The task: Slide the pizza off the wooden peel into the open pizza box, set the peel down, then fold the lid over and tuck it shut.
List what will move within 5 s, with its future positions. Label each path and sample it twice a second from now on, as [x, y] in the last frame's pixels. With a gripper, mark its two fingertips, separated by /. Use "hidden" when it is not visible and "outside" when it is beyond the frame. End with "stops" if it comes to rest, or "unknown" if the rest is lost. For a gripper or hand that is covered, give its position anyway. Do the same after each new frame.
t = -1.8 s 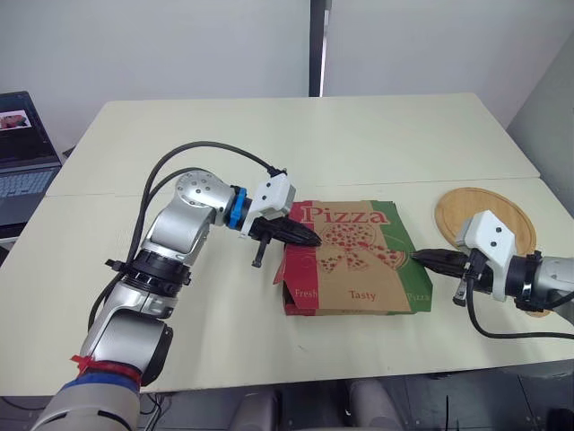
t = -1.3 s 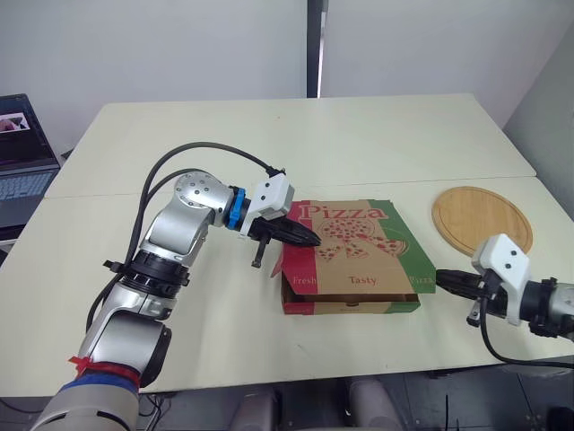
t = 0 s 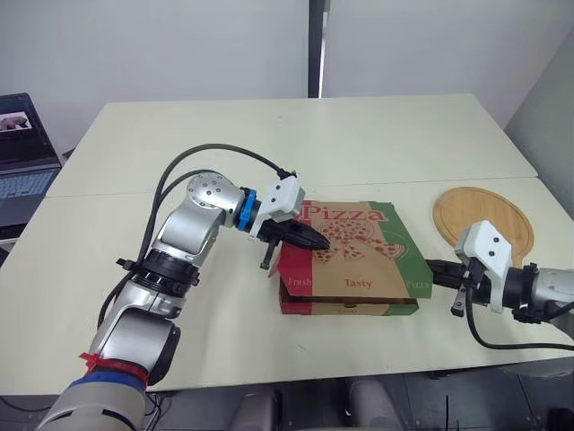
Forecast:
left gripper: [329, 247]/[329, 244] [331, 257]/[332, 254] [331, 256]/[331, 253] [331, 256]/[332, 253] [332, 255]/[333, 252] [334, 254]/[334, 251] [333, 254]/[334, 251] [333, 254]/[334, 251] [333, 253]/[334, 251] [314, 256]/[315, 254] [295, 259]/[296, 257]
right gripper: [419, 266]/[420, 262] [425, 274]/[426, 271] [415, 296]/[429, 246] [400, 304]/[413, 257] [398, 310]/[409, 262] [389, 310]/[401, 261] [399, 307]/[410, 259] [408, 304]/[420, 257] [413, 304]/[427, 260] [407, 301]/[422, 256] [402, 297]/[417, 251]

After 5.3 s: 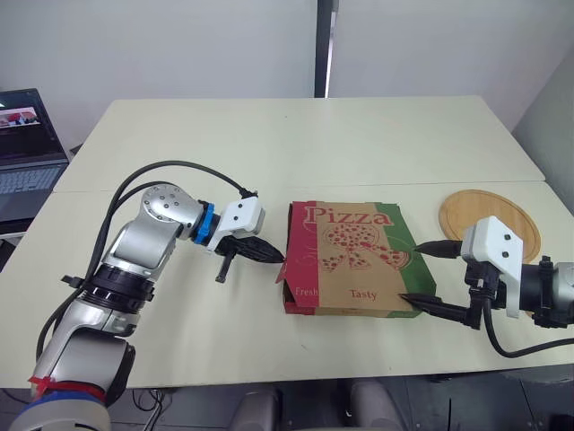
left gripper: [284, 261]/[285, 259] [302, 257]/[302, 254] [319, 253]/[319, 250] [333, 250]/[333, 247] [332, 250]/[333, 247] [335, 250]/[335, 248] [335, 253]/[335, 251] [335, 254]/[336, 251] [335, 268]/[335, 266] [330, 276]/[332, 273] [329, 275]/[331, 272]
right gripper: [399, 295]/[413, 249] [399, 300]/[412, 252] [398, 304]/[410, 256] [398, 309]/[407, 259] [395, 315]/[402, 263] [390, 314]/[395, 264] [383, 306]/[390, 258] [385, 291]/[394, 242] [383, 297]/[393, 249] [413, 292]/[423, 244] [425, 279]/[427, 271]

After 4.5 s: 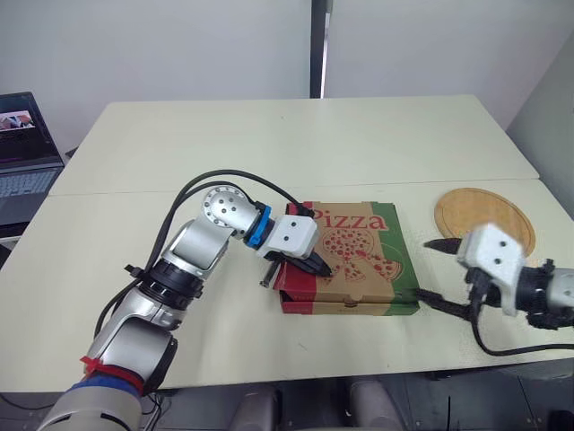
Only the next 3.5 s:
left gripper: [330, 276]/[332, 273] [329, 275]/[331, 272] [329, 266]/[330, 263] [263, 247]/[263, 244] [285, 274]/[286, 271] [286, 272]/[287, 269] [285, 254]/[286, 251] [288, 244]/[288, 241]
right gripper: [413, 292]/[423, 244] [425, 279]/[427, 271] [360, 262]/[361, 260] [338, 262]/[339, 260] [335, 265]/[336, 262] [333, 272]/[334, 269] [342, 270]/[343, 267] [371, 243]/[372, 241]

